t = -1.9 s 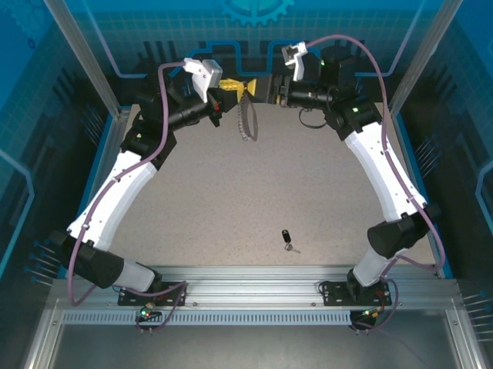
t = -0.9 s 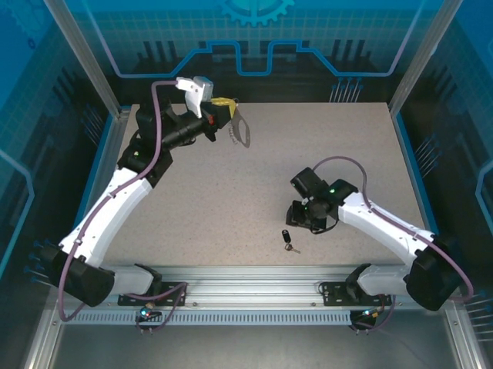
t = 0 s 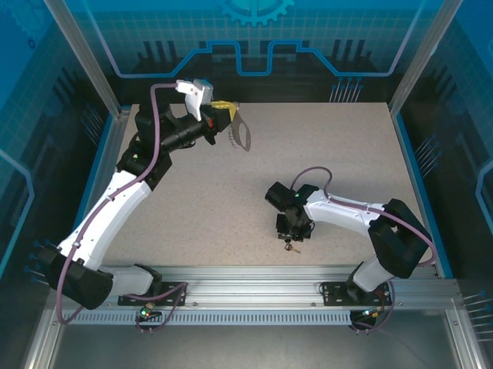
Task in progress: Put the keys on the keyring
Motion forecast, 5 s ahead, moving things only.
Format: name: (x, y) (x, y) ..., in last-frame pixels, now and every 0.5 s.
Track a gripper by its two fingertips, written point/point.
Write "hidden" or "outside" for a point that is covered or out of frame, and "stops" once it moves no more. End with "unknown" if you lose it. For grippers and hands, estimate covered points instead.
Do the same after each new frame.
keyring with metal plate and small rings: (240, 128) (240, 130) (239, 131) (239, 132) (247, 132) (256, 130) (258, 130) (263, 135) (269, 140) stops
key with black tag: (289, 241) (289, 241) (289, 241) (288, 226) (288, 177) (288, 130) (285, 117) (280, 119) (275, 120) stops
robot's left gripper: (234, 107)/(234, 107) (234, 109)/(235, 109) (234, 111)/(234, 111) (233, 111)/(233, 111) (241, 110)/(241, 110) (252, 105)/(252, 105) (258, 104)/(258, 104) (267, 113)/(267, 113) (269, 116)/(269, 116) stops
robot's right gripper: (285, 238)/(292, 239) (287, 241)/(293, 242) (287, 242)/(291, 242) (290, 241)/(290, 241) (292, 172)/(292, 172) (290, 121)/(290, 121) (291, 105)/(291, 105) (280, 112)/(280, 112) (277, 111)/(277, 111) (273, 110)/(273, 110) (272, 110)/(272, 110)

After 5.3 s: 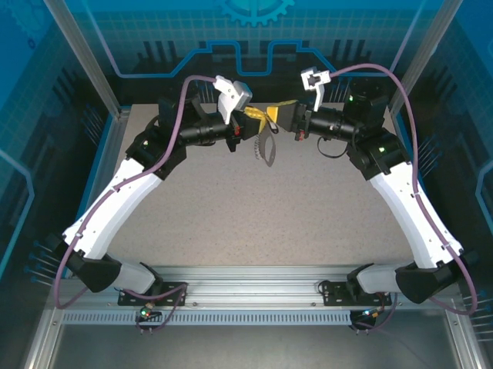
keyring with metal plate and small rings: (266, 141) (266, 143) (268, 141) (268, 135) (267, 135) (267, 135) (268, 135) (267, 135) (270, 133) (269, 131) (269, 128)
key with black tag: (272, 122) (274, 118) (277, 115) (277, 119) (273, 118) (272, 118) (273, 116) (272, 116) (276, 117) (277, 115) (278, 112)
robot's left gripper: (267, 119)/(267, 119) (267, 120)/(267, 120) (268, 116)/(268, 116) (269, 109)/(269, 110) (269, 110)/(270, 110) (269, 110)/(270, 110) (270, 111)/(270, 111) (269, 111)/(269, 112) (269, 109)/(269, 110) (269, 105)/(269, 105) (269, 102)/(270, 102)
robot's right gripper: (270, 111)/(270, 111) (274, 109)/(274, 109) (281, 108)/(281, 108) (282, 107)/(282, 107) (275, 108)/(275, 108) (276, 106)/(276, 106) (275, 105)/(275, 105) (274, 104)/(274, 104) (278, 107)/(278, 107) (277, 107)/(277, 107) (288, 102)/(293, 102)

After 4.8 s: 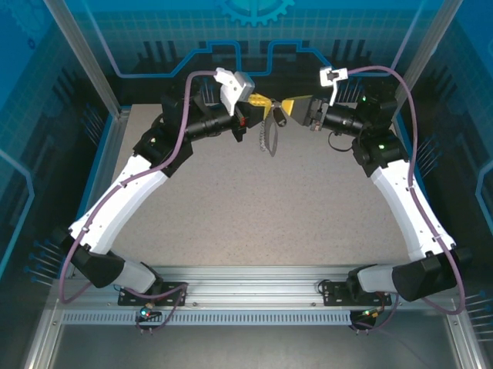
keyring with metal plate and small rings: (269, 129) (269, 126) (269, 122) (265, 116) (263, 110) (265, 104) (264, 104) (263, 104) (263, 104) (266, 105) (263, 110)
key with black tag: (279, 114) (276, 111) (275, 109) (268, 102) (266, 94) (269, 92) (268, 92) (267, 91) (268, 91) (274, 92) (269, 98)
robot's left gripper: (270, 104)/(270, 104) (269, 101)/(269, 101) (269, 94)/(269, 94) (265, 92)/(265, 92) (259, 81)/(259, 81) (262, 78)/(262, 78) (261, 78)/(261, 78) (261, 79)/(261, 79) (260, 78)/(260, 78) (243, 72)/(247, 75) (248, 70)/(252, 78)
robot's right gripper: (284, 104)/(286, 103) (289, 101)/(293, 100) (280, 96)/(282, 95) (272, 102)/(272, 102) (288, 93)/(289, 93) (278, 68)/(279, 67) (267, 77)/(267, 76) (267, 78)/(267, 77) (266, 76)/(266, 76) (275, 75)/(275, 75) (269, 78)/(269, 78)

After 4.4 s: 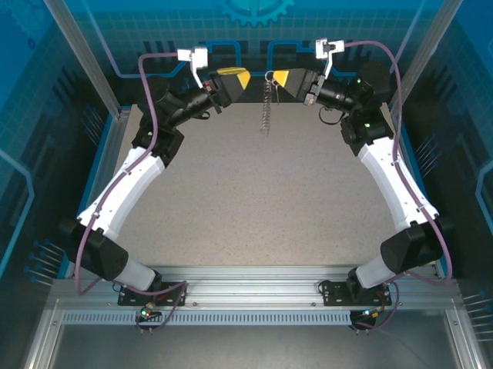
keyring with metal plate and small rings: (267, 104) (263, 109) (260, 114) (258, 118) (257, 121) (252, 121) (253, 118) (252, 116) (254, 120) (255, 118) (254, 114)
key with black tag: (275, 91) (270, 97) (265, 103) (261, 108) (260, 108) (257, 110) (257, 110) (258, 109) (256, 108) (256, 103) (257, 99)
robot's left gripper: (245, 71)/(249, 74) (246, 67)/(250, 74) (249, 82)/(253, 90) (250, 87)/(254, 94) (251, 91)/(254, 96) (254, 92)/(254, 94) (253, 93)/(255, 97) (252, 93)/(253, 96) (252, 95)/(252, 95) (251, 92)/(251, 92) (251, 84)/(251, 84)
robot's right gripper: (276, 75)/(276, 75) (271, 76)/(271, 76) (266, 85)/(266, 85) (259, 93)/(259, 93) (259, 93)/(259, 93) (255, 94)/(255, 94) (256, 94)/(256, 94) (255, 94)/(255, 94) (255, 93)/(255, 93) (262, 93)/(262, 91) (264, 88)/(263, 86)

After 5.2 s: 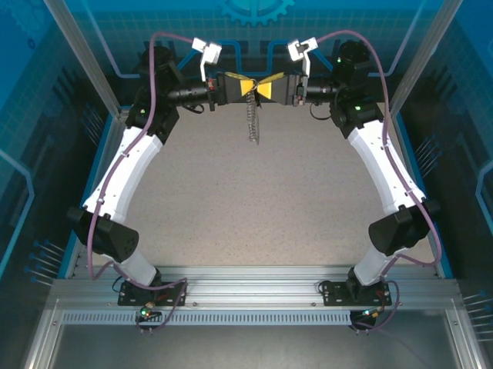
keyring with metal plate and small rings: (253, 113) (252, 113) (252, 112) (249, 105) (235, 97) (240, 100) (245, 102) (246, 99) (245, 97) stops
key with black tag: (257, 98) (258, 94) (259, 91) (257, 91) (247, 92) (251, 91) (253, 90) (252, 88) (251, 86) stops
robot's left gripper: (251, 83)/(252, 83) (252, 84)/(252, 84) (252, 82)/(252, 82) (251, 78)/(251, 78) (250, 78)/(250, 78) (250, 76)/(250, 76) (250, 76)/(250, 76) (249, 73)/(249, 73) (247, 68)/(247, 68) stops
robot's right gripper: (259, 90)/(259, 87) (255, 100)/(255, 99) (257, 101)/(257, 101) (254, 101)/(254, 101) (244, 106)/(244, 106) (271, 106)/(272, 105) (282, 75)/(286, 75) (267, 66)/(271, 67) (256, 68)/(259, 68) (250, 68)/(252, 68) (251, 67)/(251, 67)

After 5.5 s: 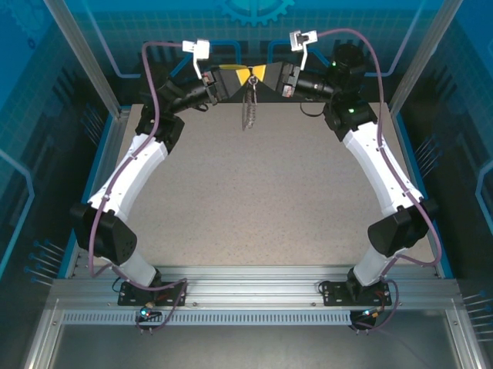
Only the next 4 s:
keyring with metal plate and small rings: (250, 100) (256, 102) (265, 110) (260, 116) (256, 119) (253, 118) (253, 118) (252, 114) (250, 108)
key with black tag: (253, 90) (262, 93) (266, 103) (260, 108) (255, 108) (256, 108) (254, 108) (252, 102) (251, 95)
robot's left gripper: (246, 69)/(248, 71) (241, 69)/(244, 74) (247, 83)/(249, 88) (248, 86)/(250, 90) (250, 88)/(251, 91) (251, 90)/(252, 93) (252, 93)/(252, 93) (250, 89)/(250, 89) (246, 77)/(247, 77)
robot's right gripper: (254, 71)/(254, 71) (263, 74)/(263, 74) (266, 87)/(266, 87) (260, 92)/(260, 92) (256, 93)/(256, 93) (256, 92)/(256, 92) (253, 94)/(253, 94) (253, 90)/(253, 89) (265, 83)/(265, 81)

